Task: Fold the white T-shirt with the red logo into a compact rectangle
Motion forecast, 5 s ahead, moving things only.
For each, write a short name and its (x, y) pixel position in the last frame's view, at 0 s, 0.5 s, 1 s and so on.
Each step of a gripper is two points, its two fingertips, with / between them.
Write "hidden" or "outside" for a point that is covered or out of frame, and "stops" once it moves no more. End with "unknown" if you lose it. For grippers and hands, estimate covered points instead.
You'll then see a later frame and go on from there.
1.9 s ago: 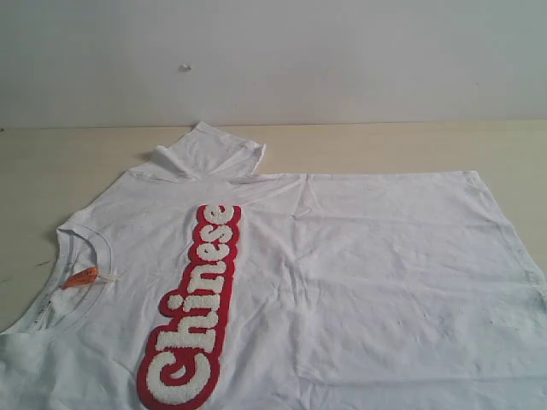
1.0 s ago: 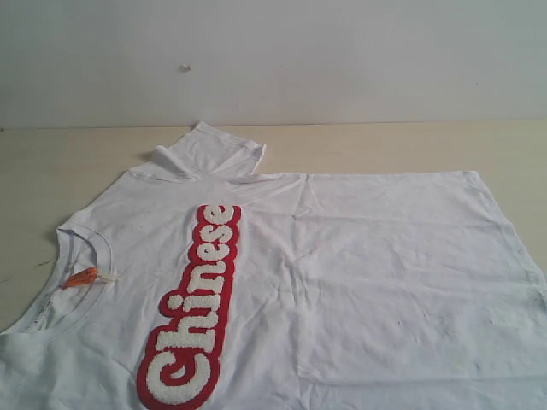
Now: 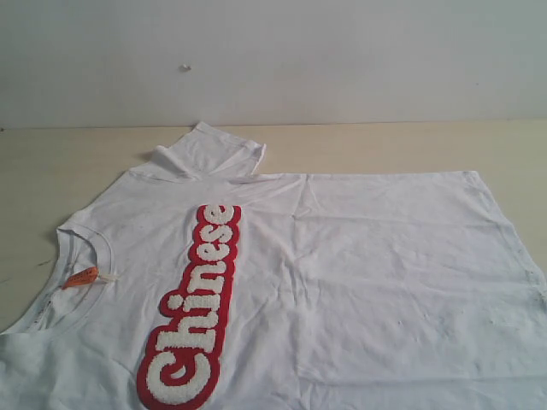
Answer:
robot's left gripper: outside outside outside outside outside (58, 87)/(59, 88) (65, 181)/(65, 182) outside (105, 173)/(106, 174) (11, 306)/(11, 307) (19, 404)/(19, 405)
robot's right gripper: outside outside outside outside outside (498, 50)/(499, 50) (489, 54)/(490, 54) (490, 46)/(490, 46) stops

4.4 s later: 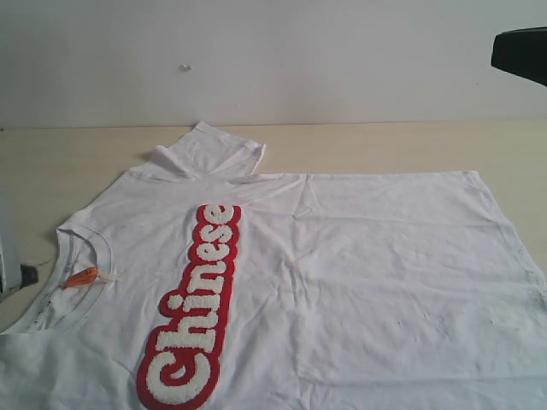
robot's left gripper: (36, 277)/(36, 278) (7, 393)/(7, 394) (49, 406)/(49, 407) (72, 370)/(72, 371) stops
robot's right gripper: (488, 46)/(489, 46) (488, 46)/(489, 46) (489, 43)/(489, 43) outside outside (436, 41)/(437, 41) (439, 57)/(439, 57) (423, 101)/(423, 101) (452, 114)/(452, 113) (521, 172)/(521, 172) (502, 292)/(502, 291)

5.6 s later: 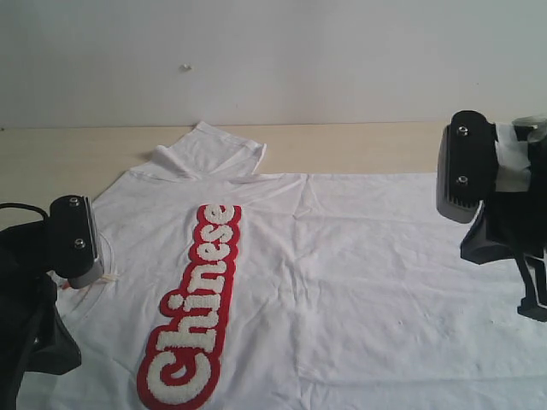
robot's left gripper: (75, 367)/(75, 368) (75, 365)/(75, 366) (134, 305)/(134, 305) (145, 293)/(145, 294) (160, 287)/(161, 288) (109, 271)/(109, 272) (86, 264)/(86, 264) (88, 273)/(88, 276) (95, 236)/(95, 306) (84, 242)/(57, 314) (96, 234)/(74, 304)
robot's right gripper: (466, 259)/(466, 259) (443, 274)/(443, 274) (429, 256)/(429, 256) (424, 256)/(424, 256) (425, 252)/(425, 252) (477, 247)/(477, 246) (487, 258)/(487, 258) (492, 279)/(493, 277) (474, 300)/(493, 235) (517, 315)/(492, 243) (531, 317)/(509, 247)

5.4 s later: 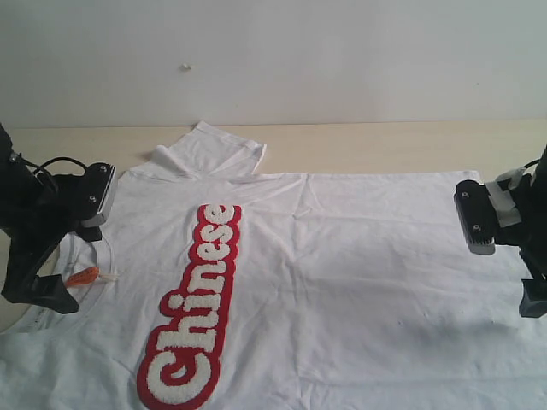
robot's left gripper: (97, 241)/(74, 310) (98, 240)/(76, 310) (99, 240)/(77, 310) (100, 240)/(79, 309) (102, 247)/(83, 316) (104, 246)/(85, 314) (110, 249)/(90, 315) (99, 262)/(81, 315) (91, 286)/(90, 289) (86, 273)/(63, 332) (89, 290)/(87, 342)
robot's right gripper: (527, 316)/(503, 246) (516, 310)/(497, 254) (516, 323)/(500, 265) (545, 332)/(521, 265) (538, 330)/(518, 268) (526, 298)/(525, 293) (524, 298)/(523, 293) (524, 298)/(523, 293) (522, 297)/(521, 292) (519, 295)/(518, 290) (517, 294)/(516, 290)

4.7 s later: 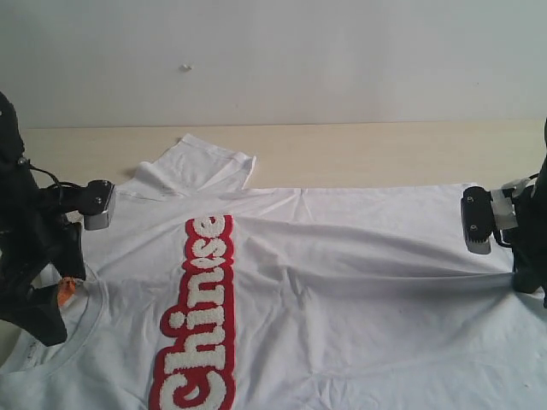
white T-shirt with red logo: (279, 298) (279, 298) (278, 298) (278, 298) (278, 298) (276, 295) (273, 290) (273, 290) (273, 290) (272, 288) (246, 255)
robot's left gripper: (80, 283)/(60, 342) (77, 271)/(80, 325) (65, 279)/(56, 352) (73, 276)/(63, 351) (74, 305)/(69, 344) (77, 296)/(77, 298) (67, 247)/(67, 249) (71, 242)/(77, 291) (79, 243)/(82, 291) (85, 271)/(85, 273) (40, 164)/(40, 166)
robot's right gripper: (519, 294)/(518, 290) (516, 294)/(516, 290) (512, 292)/(511, 288) (510, 291)/(509, 287) (510, 291)/(509, 287) (506, 284)/(506, 280) (508, 246)/(508, 241) (504, 267)/(504, 262) (501, 274)/(501, 269) (501, 271)/(501, 267) (520, 184)/(520, 179)

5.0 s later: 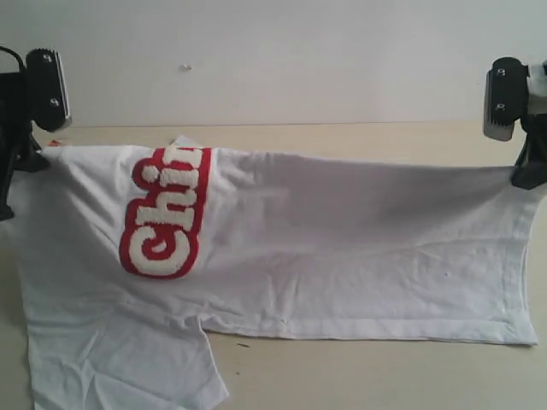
white T-shirt with red logo: (246, 255) (236, 186) (229, 181) (217, 184) (231, 278) (286, 337) (244, 305) (225, 276) (212, 263) stops
robot's left gripper: (40, 164)/(40, 166) outside outside outside outside outside outside outside (28, 200)/(30, 204) (14, 147)/(49, 171) (21, 184)/(21, 184)
robot's right gripper: (520, 184)/(520, 179) outside outside outside outside outside outside (489, 202)/(491, 197) (439, 178)/(443, 171) (414, 194)/(450, 135) (436, 190)/(443, 184)

